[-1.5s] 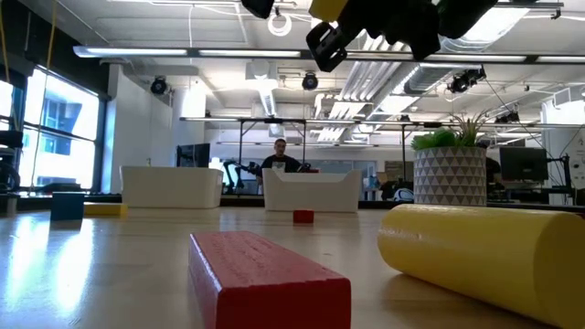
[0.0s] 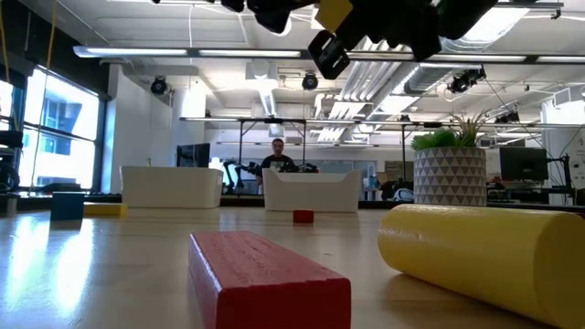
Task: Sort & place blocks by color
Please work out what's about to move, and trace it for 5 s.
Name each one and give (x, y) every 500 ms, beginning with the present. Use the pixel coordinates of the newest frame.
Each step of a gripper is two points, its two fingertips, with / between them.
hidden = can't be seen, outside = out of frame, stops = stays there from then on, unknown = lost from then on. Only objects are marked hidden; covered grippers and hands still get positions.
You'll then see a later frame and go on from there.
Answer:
yellow arch block: (333, 11) (292, 59) (251, 107) (220, 141) (202, 155) (193, 162) (190, 164) hidden hidden hidden hidden
robot's left gripper: (318, 0)/outside (293, 70)/(287, 67) (253, 118)/(250, 122) (218, 131)/(216, 138) (199, 144)/(200, 149) (187, 153)/(189, 157) (187, 153)/(190, 158) (189, 152)/(193, 158) (210, 131)/(216, 136) (215, 125)/(223, 128) (215, 125)/(224, 128)
robot's right gripper: outside (304, 38)/(294, 66) (305, 75)/(301, 99) (332, 106)/(330, 131) (360, 120)/(359, 145) (420, 116)/(417, 151) (544, 147)/(536, 180) outside outside outside outside

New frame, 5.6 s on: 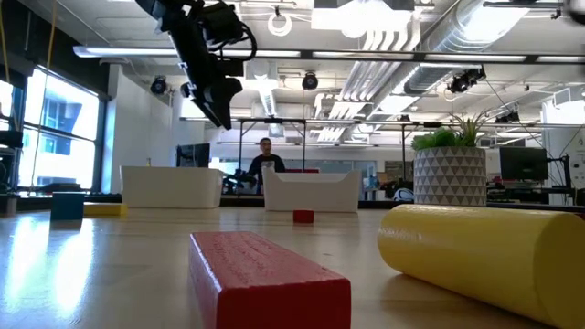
blue block: hidden (498, 169) (379, 137) (327, 107) (328, 131) (330, 153) hidden hidden hidden hidden hidden
robot's left gripper: (220, 124)/(228, 127) (224, 124)/(228, 127) (220, 123)/(219, 126) (218, 119)/(217, 121) (204, 119)/(207, 118) (210, 113)/(211, 110) (208, 111)/(207, 107) (205, 112)/(204, 107) (154, 134)/(158, 133) (108, 160)/(110, 164) (95, 172)/(94, 180)
robot's right gripper: outside (488, 176)/(493, 185) (368, 140)/(373, 146) (319, 107)/(323, 111) (320, 119)/(325, 121) (321, 154)/(327, 155) (321, 157)/(331, 159) (319, 140)/(331, 144) (331, 135)/(342, 139) (349, 150)/(359, 151) (347, 148)/(358, 151)

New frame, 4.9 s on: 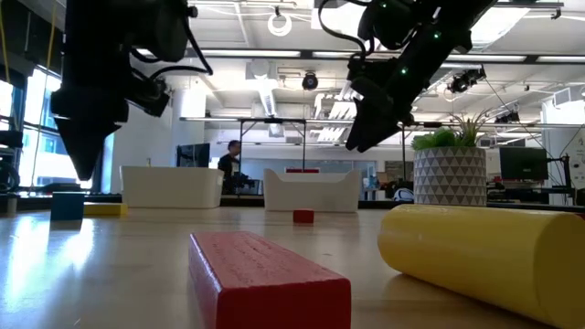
flat yellow block: (104, 209) (104, 209) (104, 209) (104, 209) (104, 209) (105, 209) (123, 195) (165, 159) (177, 148) (181, 150) (181, 157)
robot's left gripper: (88, 172)/(88, 181) (113, 173)/(109, 180) (105, 190)/(96, 195) (104, 198)/(95, 203) (101, 210)/(92, 216) (103, 210)/(99, 213) (120, 199)/(116, 201) (165, 158)/(165, 160) (173, 147)/(176, 149) (178, 151)/(184, 151) (176, 153)/(185, 153)
robot's right gripper: (347, 148)/(357, 151) (347, 148)/(357, 151) (348, 149)/(359, 151) (348, 149)/(359, 151) (348, 149)/(358, 151) (348, 149)/(358, 151) (347, 148)/(358, 151) (345, 144)/(355, 149) (362, 150)/(371, 157) (407, 164)/(418, 170) (470, 177)/(486, 172)

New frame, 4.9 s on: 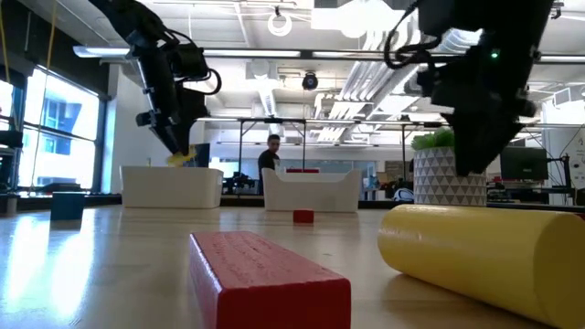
flat red block: (569, 221) (569, 221) (569, 221) (569, 221) (569, 221) (565, 215) (559, 221) (556, 221) (469, 178) (390, 127) (338, 48)
robot's left gripper: (177, 153)/(184, 154) (178, 152)/(187, 154) (191, 136)/(199, 137) (204, 99)/(210, 96) (203, 97)/(209, 95) (203, 97)/(210, 95) (203, 97)/(209, 95) (203, 97)/(209, 95) (204, 97)/(211, 94) (209, 96)/(216, 88) (224, 58)/(222, 34)
robot's right gripper: (459, 177)/(473, 173) (506, 175)/(527, 165) (530, 173)/(554, 160) (518, 174)/(538, 161) (547, 202)/(565, 189) (536, 223)/(558, 215) (546, 225)/(567, 218) (549, 224)/(556, 222) (489, 205)/(494, 205) (375, 124)/(379, 128) (321, 34)/(322, 41)

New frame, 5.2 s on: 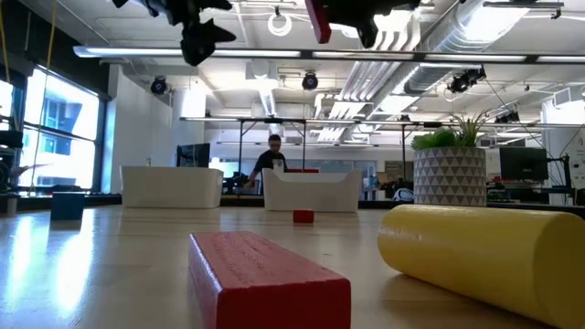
flat red block: (317, 16) (311, 0) (309, 1) (305, 5) (297, 10) (289, 15) (271, 22) (189, 26) (97, 16) hidden hidden
robot's left gripper: (235, 37)/(231, 10) (267, 36)/(267, 13) (301, 21)/outside (303, 15)/outside (302, 17)/outside (301, 18)/(302, 12) (278, 41)/(279, 34) (203, 52)/(199, 42) (61, 39)/(45, 19) outside outside
robot's right gripper: (313, 6)/(313, 14) outside outside outside outside outside outside/(295, 15) (315, 7)/(313, 40) (348, 22)/(345, 58) (465, 70)/(465, 106) outside

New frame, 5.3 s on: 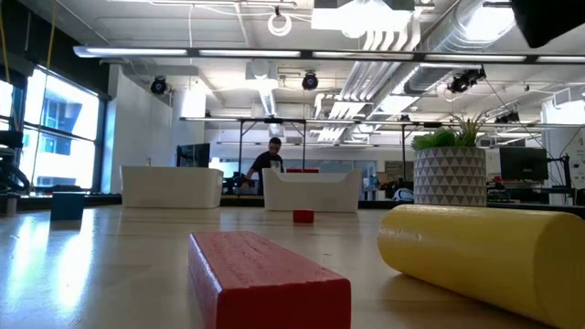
blue block: hidden hidden hidden hidden hidden hidden hidden (564, 146) (470, 137) (376, 128) (319, 122)
robot's left gripper: outside outside outside outside outside outside outside outside outside outside (86, 44)/(52, 14)
robot's right gripper: outside outside outside outside outside outside outside (528, 143)/(527, 144) (351, 120)/(352, 120) (300, 118)/(300, 118) (305, 134)/(306, 134)

